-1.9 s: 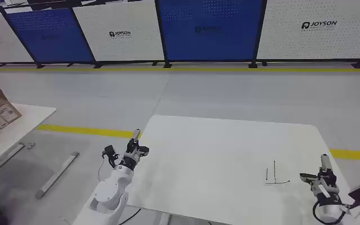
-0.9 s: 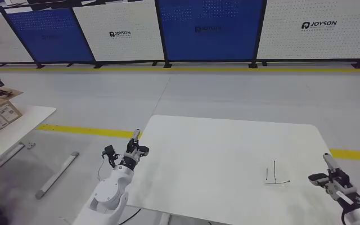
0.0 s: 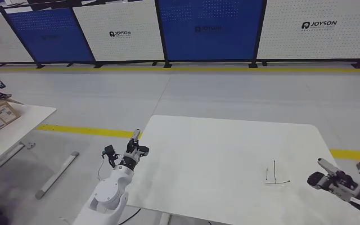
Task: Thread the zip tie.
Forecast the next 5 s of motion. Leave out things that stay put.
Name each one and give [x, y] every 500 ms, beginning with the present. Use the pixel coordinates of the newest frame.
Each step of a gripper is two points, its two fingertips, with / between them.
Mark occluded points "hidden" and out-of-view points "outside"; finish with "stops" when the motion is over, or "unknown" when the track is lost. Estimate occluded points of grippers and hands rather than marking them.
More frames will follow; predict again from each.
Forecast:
robot's right gripper: [320, 160]/[309, 177] [310, 160]/[306, 178] [297, 162]/[301, 178] [285, 160]/[292, 180] [280, 162]/[285, 182] [274, 161]/[278, 187] [278, 158]/[288, 182] [287, 165]/[305, 188] [288, 168]/[312, 190] [281, 168]/[305, 190] [276, 170]/[303, 187]

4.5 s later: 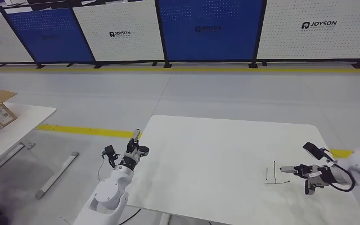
black zip tie: [278, 183] [278, 183] [278, 183] [278, 183] [278, 183] [278, 183] [278, 183] [277, 182] [281, 177] [284, 174] [283, 173]
robot's right gripper: [281, 168]/[305, 190] [276, 170]/[303, 187] [276, 169]/[304, 186] [281, 177]/[304, 189] [285, 180]/[298, 187] [284, 178]/[297, 185] [283, 178]/[292, 183] [287, 180]/[287, 180] [289, 177]/[289, 177] [295, 172]/[295, 172] [294, 172]/[295, 172]

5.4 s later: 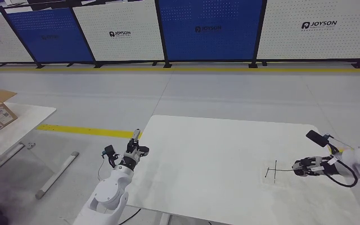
black zip tie: [282, 170] [279, 170] [269, 169] [252, 169] [244, 169] [242, 167] [237, 166] [235, 166] [231, 163] [229, 161] [222, 152]
robot's left gripper: [144, 147]/[138, 128] [144, 147]/[138, 128] [144, 147]/[138, 128] [144, 147]/[138, 128] [144, 147]/[138, 128] [144, 147]/[138, 128] [146, 148]/[140, 127] [153, 150]/[149, 126] [172, 164]/[169, 137] [175, 168]/[171, 140] [191, 168]/[183, 135]
robot's right gripper: [292, 168]/[293, 168] [288, 167]/[288, 167] [276, 164]/[276, 165] [261, 166]/[262, 166] [254, 165]/[254, 165] [253, 166]/[253, 166] [245, 162]/[246, 162] [243, 163]/[243, 163] [236, 158]/[237, 158] [236, 156]/[236, 156] [227, 148]/[227, 148]

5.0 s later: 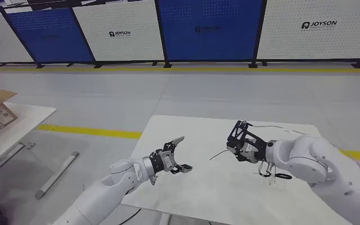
black zip tie: [222, 152] [223, 151] [216, 149] [214, 149] [215, 144] [215, 142] [214, 144] [211, 146] stops
robot's left gripper: [191, 168]/[183, 135] [191, 169]/[183, 135] [191, 169]/[183, 135] [191, 169]/[183, 135] [191, 169]/[183, 135] [192, 168]/[184, 134] [199, 169]/[192, 135] [206, 168]/[198, 133] [206, 166]/[196, 133] [210, 167]/[198, 134] [211, 163]/[197, 131]
robot's right gripper: [227, 148]/[227, 148] [227, 148]/[228, 147] [219, 145]/[219, 144] [219, 145]/[219, 144] [219, 142]/[219, 141] [218, 140]/[219, 139] [218, 140]/[219, 139] [212, 145]/[212, 145] stops

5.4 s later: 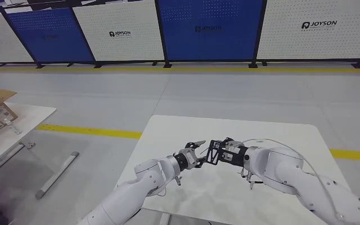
black zip tie: [209, 147] [209, 147] [208, 148] [205, 150] [203, 151] [203, 152] [204, 153] [204, 154] [204, 156] [204, 156] [206, 159]
robot's left gripper: [212, 158]/[203, 138] [212, 154]/[207, 142] [210, 148]/[210, 147] [204, 146]/[204, 146] [204, 148]/[204, 148] [204, 149]/[204, 149] [204, 149]/[204, 148] [205, 152]/[205, 152] [205, 152]/[205, 152] [204, 152]/[204, 152] [207, 155]/[207, 155]
robot's right gripper: [212, 145]/[212, 145] [212, 145]/[212, 145] [212, 145]/[212, 145] [219, 151]/[236, 124] [224, 157]/[245, 132] [232, 152]/[247, 142] [233, 158]/[242, 155] [238, 154]/[234, 165] [233, 158]/[232, 169] [228, 163]/[229, 173] [224, 164]/[225, 174]

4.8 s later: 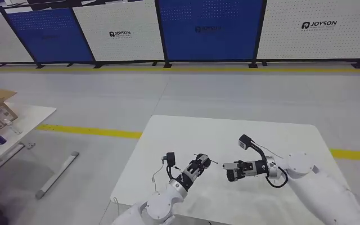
robot's left gripper: [207, 154]/[207, 154] [207, 155]/[207, 155] [208, 157]/[208, 157] [209, 157]/[209, 157] [208, 157]/[208, 157] [207, 156]/[208, 154] [208, 168]/[209, 152] [206, 166]/[206, 149] [202, 161]/[200, 145] [205, 160]/[204, 149] [207, 157]/[207, 156]
robot's right gripper: [224, 166]/[226, 175] [224, 164]/[225, 174] [218, 162]/[222, 171] [221, 160]/[221, 171] [215, 165]/[215, 167] stops

